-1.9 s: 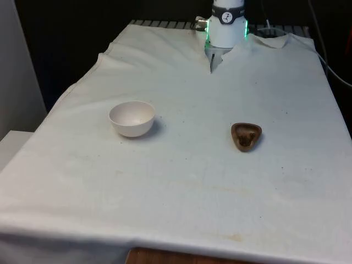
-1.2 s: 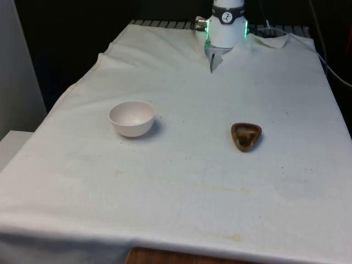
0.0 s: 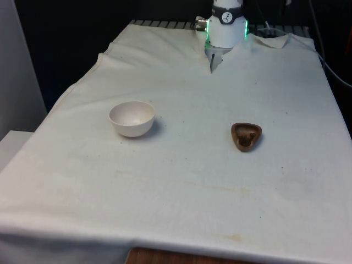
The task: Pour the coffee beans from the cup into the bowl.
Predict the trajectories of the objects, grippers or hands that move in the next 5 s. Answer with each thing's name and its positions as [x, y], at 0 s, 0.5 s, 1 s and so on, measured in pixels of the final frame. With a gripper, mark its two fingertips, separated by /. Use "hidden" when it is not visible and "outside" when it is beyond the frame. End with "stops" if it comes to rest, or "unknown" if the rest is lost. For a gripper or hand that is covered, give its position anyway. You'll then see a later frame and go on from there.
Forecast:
black two-finger gripper: [241, 16]/[282, 16] [246, 25]/[287, 24] [250, 35]/[288, 32] [254, 44]/[288, 41] [255, 54]/[288, 49] [256, 66]/[287, 58] [256, 76]/[284, 66] [256, 86]/[281, 75] [251, 92]/[272, 80] [250, 98]/[267, 85] [249, 106]/[264, 92]

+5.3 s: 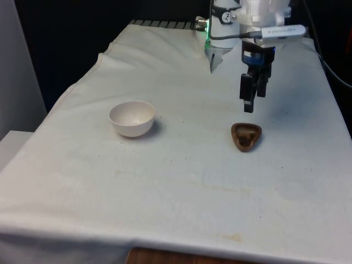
black two-finger gripper: [249, 112]/[261, 96] [245, 115]/[255, 99] [242, 118]/[250, 102] [247, 123]/[252, 106] [247, 125]/[249, 109] [249, 127]/[248, 110] [251, 127]/[249, 110] [250, 127]/[248, 110] [248, 127]/[247, 110] [248, 128]/[248, 111] [249, 128]/[249, 112]

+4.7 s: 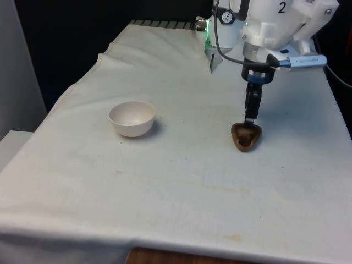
brown triangular wooden cup: [246, 136] [246, 136] [246, 136] [246, 136] [246, 136] [246, 135] [247, 131] [246, 123] [242, 112] [238, 100] [234, 89]
black two-finger gripper: [249, 128]/[249, 112] [249, 128]/[249, 111] [250, 128]/[250, 111] [249, 128]/[249, 112] [247, 129]/[248, 117] [246, 130]/[246, 123] [246, 127]/[247, 123] [245, 120]/[246, 117] [242, 109]/[244, 106] [239, 98]/[241, 95] [235, 87]/[238, 84]

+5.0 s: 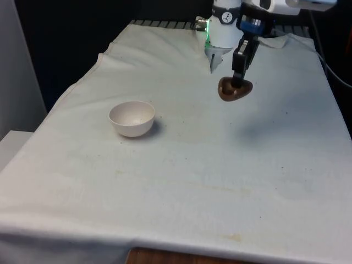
brown triangular wooden cup: [234, 89] [229, 83] [223, 78] [218, 74] [210, 71] [200, 68] [187, 66] [181, 66] [179, 66] [172, 64] [167, 66]
black two-finger gripper: [235, 87]/[238, 84] [232, 81]/[235, 79] [227, 76]/[231, 74] [223, 71]/[228, 70] [217, 68]/[222, 66] [207, 65]/[213, 64] [196, 63]/[203, 63] [191, 62]/[198, 62] [190, 61]/[197, 62] [184, 60]/[192, 62] [180, 62]/[187, 64]

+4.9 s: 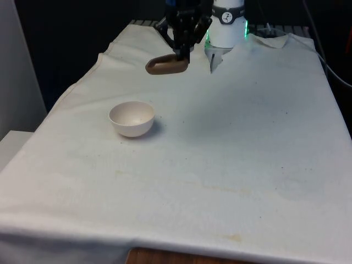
brown triangular wooden cup: [167, 65] [166, 70] [167, 75] [159, 75] [158, 78] [158, 80] [156, 81] [151, 83] [146, 88] [142, 93] [139, 95]
black two-finger gripper: [180, 61]/[188, 63] [179, 66]/[187, 68] [180, 70]/[188, 72] [172, 69]/[180, 71] [170, 72]/[179, 75] [170, 74]/[179, 77] [167, 75]/[176, 77] [162, 77]/[171, 80] [157, 82]/[166, 86] [153, 88]/[162, 91] [151, 90]/[159, 94]

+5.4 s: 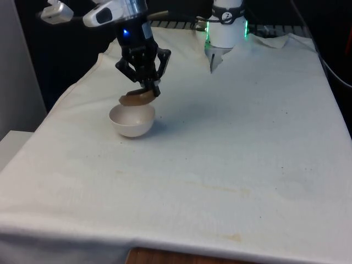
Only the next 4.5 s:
brown triangular wooden cup: [137, 97] [141, 100] [141, 100] [141, 100] [141, 98] [142, 95] [144, 94] [145, 93] [142, 93] [138, 92]
black two-finger gripper: [149, 92]/[157, 96] [152, 95]/[159, 98] [152, 96]/[158, 100] [150, 95]/[157, 99] [150, 94]/[156, 97] [150, 91]/[156, 94] [152, 89]/[157, 92] [152, 89]/[157, 91] [149, 88]/[153, 90] [144, 86]/[148, 88]

